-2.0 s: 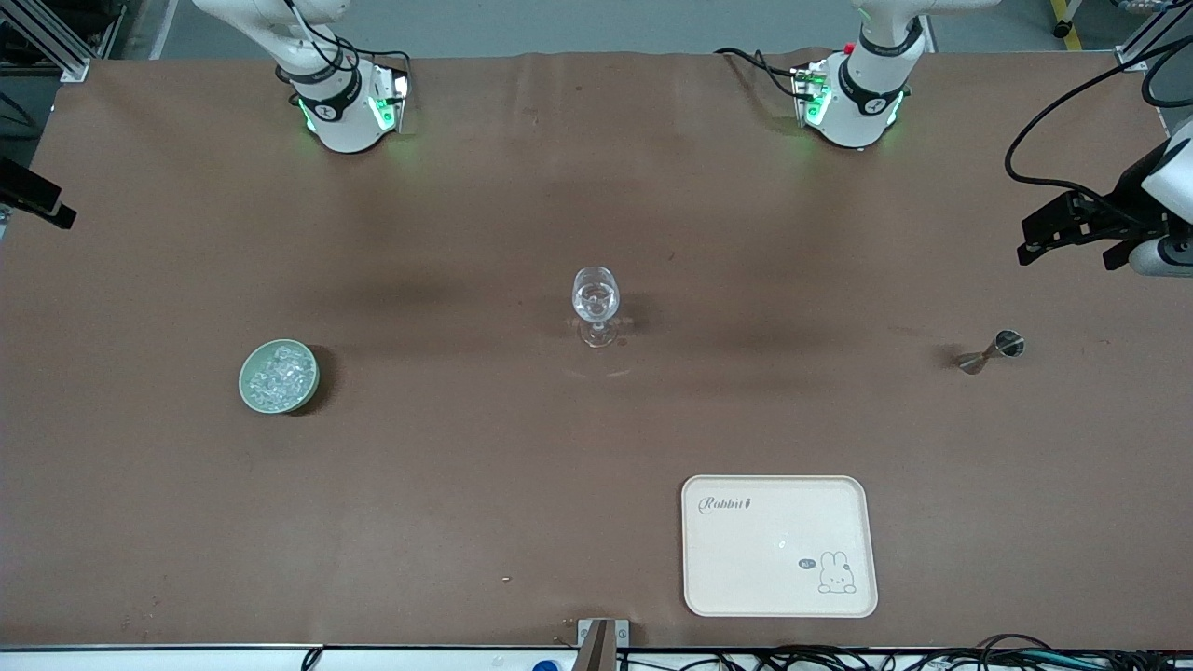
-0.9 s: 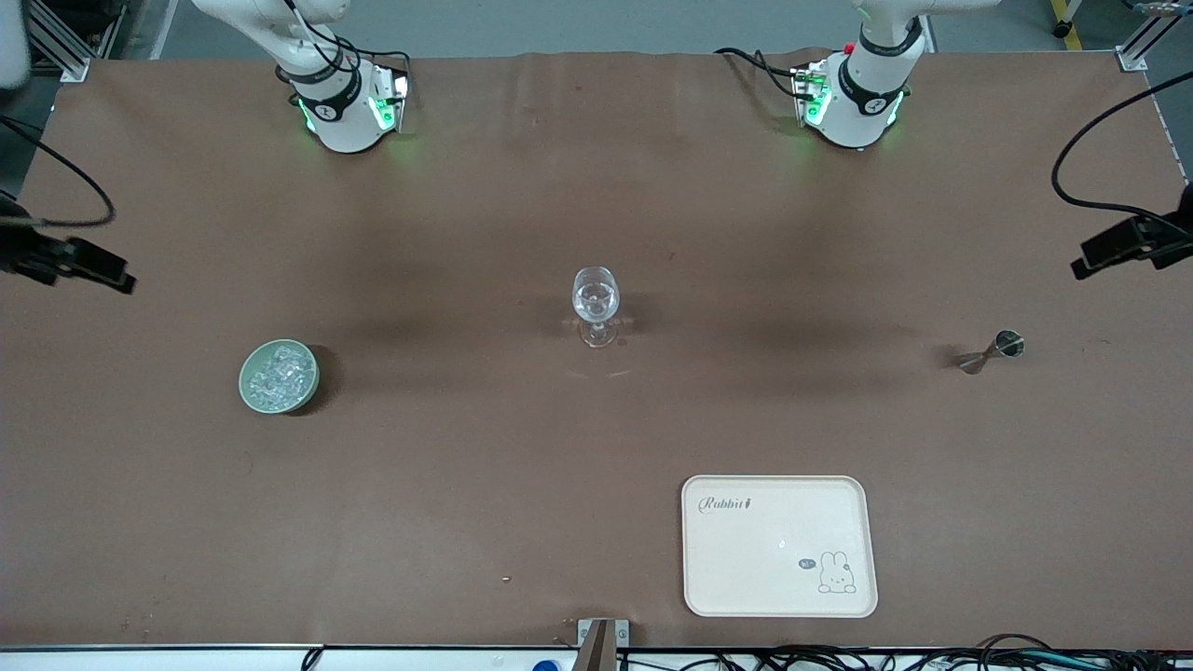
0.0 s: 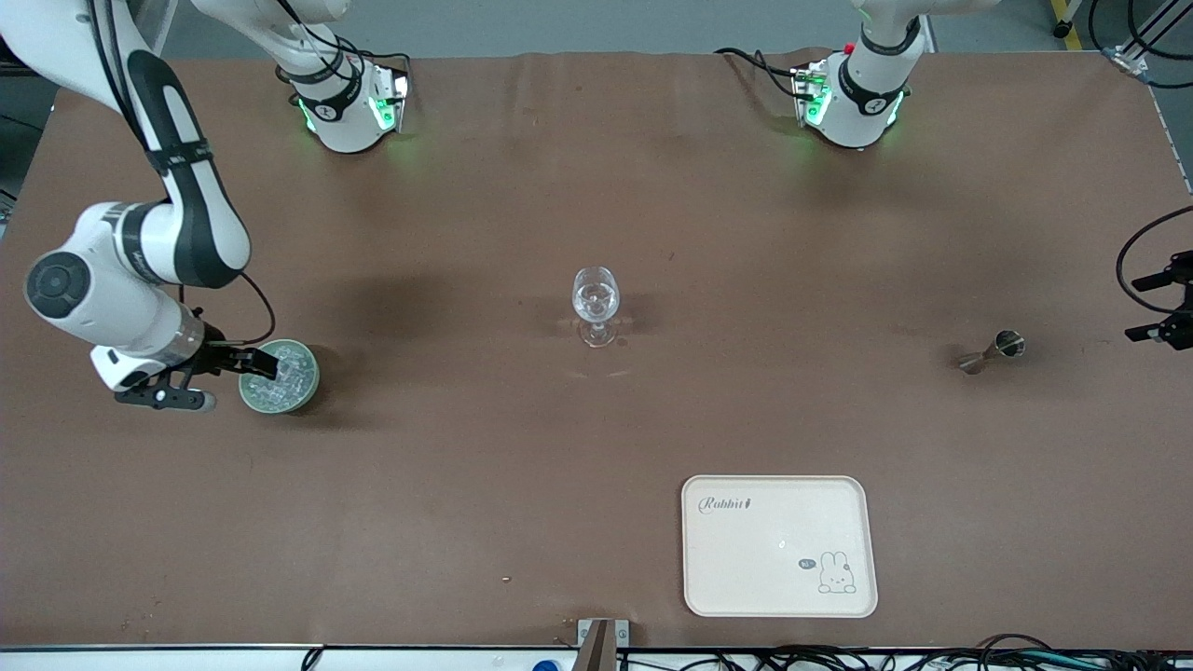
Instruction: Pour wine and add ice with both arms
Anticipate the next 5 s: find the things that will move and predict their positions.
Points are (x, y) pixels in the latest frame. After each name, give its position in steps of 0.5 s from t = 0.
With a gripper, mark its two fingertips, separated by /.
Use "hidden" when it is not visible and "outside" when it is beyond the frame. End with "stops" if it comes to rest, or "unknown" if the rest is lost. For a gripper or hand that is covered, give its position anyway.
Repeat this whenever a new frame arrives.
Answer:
metal jigger: (992, 352) (992, 352) (992, 352) (992, 352) (992, 352) (992, 352) (1003, 340) (990, 327) (894, 306) (777, 300) (672, 298)
robot's left gripper: (1128, 335)/(1134, 289) (1077, 354)/(1072, 308) (1031, 360)/(1020, 313) (1007, 369)/(992, 323) (994, 371)/(980, 330) (983, 363)/(976, 346) (997, 352)/(992, 340) (981, 340)/(977, 327) (883, 313)/(885, 300) (762, 310)/(766, 297) (663, 320)/(666, 307)
robot's right gripper: (218, 369)/(269, 374) (250, 369)/(294, 372) (270, 365)/(297, 367) (272, 367)/(297, 368) (276, 371)/(296, 372) (281, 372)/(288, 373) (276, 368)/(281, 369) (269, 359)/(295, 361) (274, 360)/(299, 361) (282, 360)/(297, 361) (278, 363)/(289, 364)

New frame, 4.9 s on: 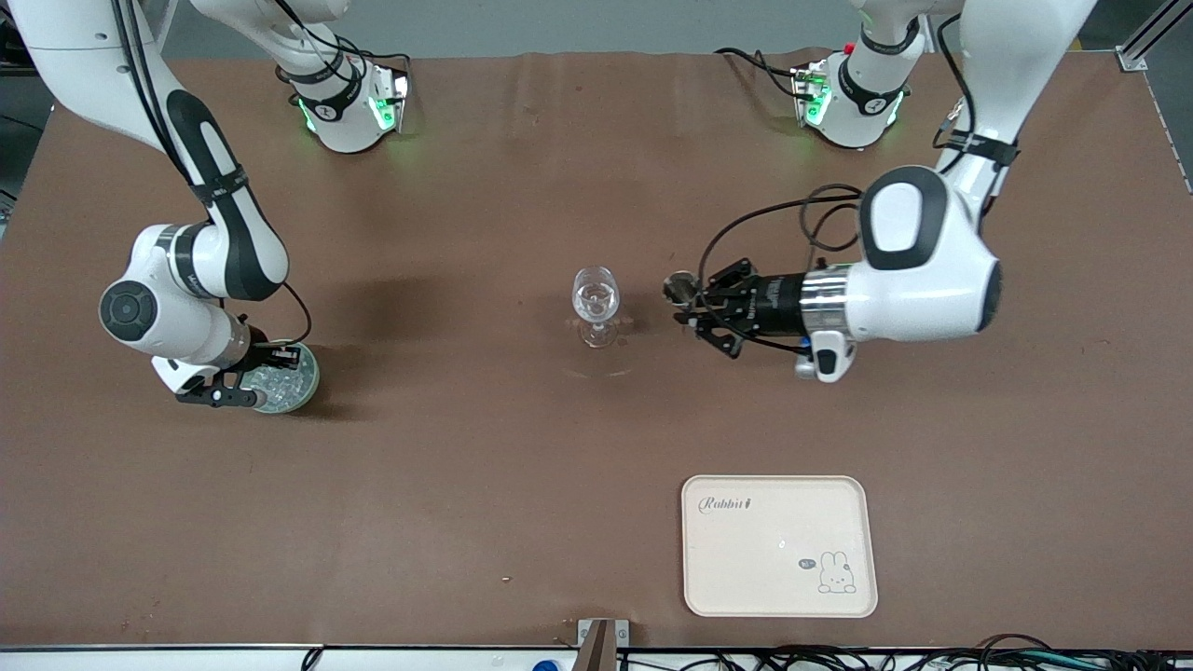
metal jigger: (682, 296) (628, 307) (615, 300) (620, 298) (621, 295) (667, 332) (762, 407) (830, 473) (853, 519) (842, 533) (833, 541)
robot's left gripper: (674, 317)/(678, 304) (632, 329)/(635, 316) (625, 322)/(629, 311) (626, 319)/(631, 308) (624, 308)/(629, 297) (646, 331)/(649, 318) (770, 424)/(766, 410) (817, 493)/(810, 480) (844, 536)/(835, 525) (833, 548)/(824, 537) (837, 561)/(814, 534)
robot's right gripper: (281, 363)/(292, 364) (238, 370)/(251, 371) (146, 342)/(162, 343) (57, 265)/(75, 267) (56, 258)/(75, 260) (139, 262)/(157, 264) (403, 268)/(418, 273) (546, 280)/(559, 285) (576, 283)/(589, 288) (581, 282)/(594, 287) (574, 277)/(606, 290)

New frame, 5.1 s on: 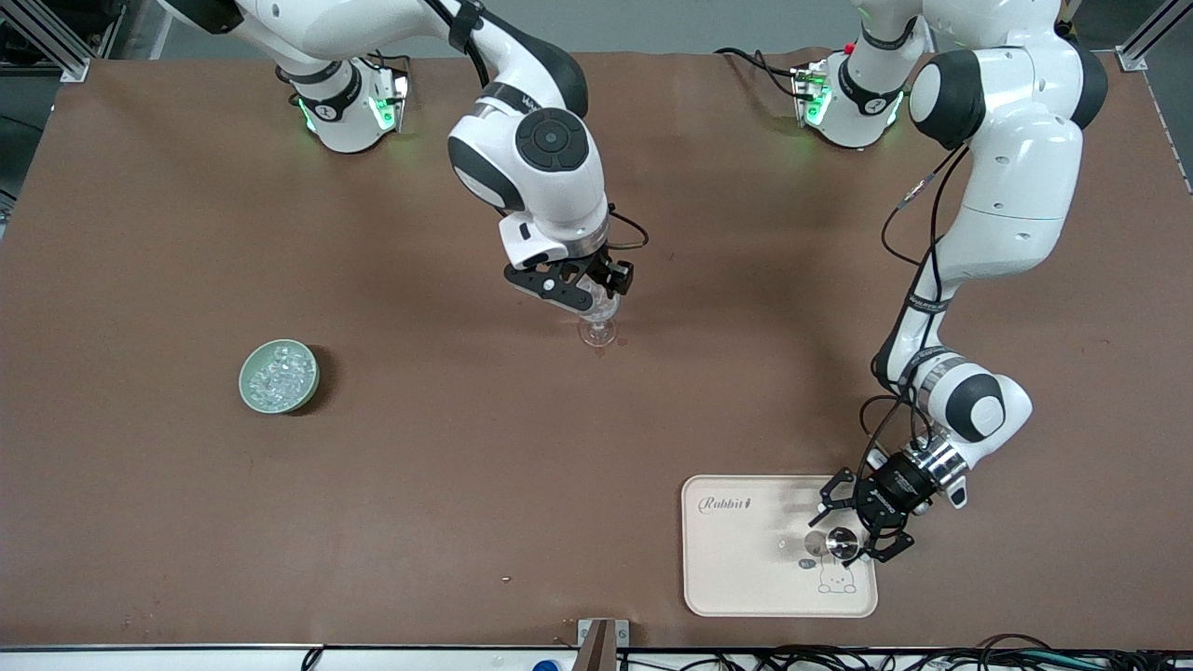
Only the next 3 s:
robot's left gripper: (843, 564)/(813, 530) (875, 565)/(837, 514) (899, 529)/(888, 477) (978, 515)/(987, 465) (1005, 420)/(1052, 396) (1021, 311)/(1094, 307) (1001, 251)/(1079, 252)
robot's right gripper: (570, 276)/(610, 291) (460, 292)/(519, 317) (208, 306)/(280, 334) (26, 276)/(107, 295) outside/(48, 278) outside/(59, 279) (13, 255)/(87, 264)

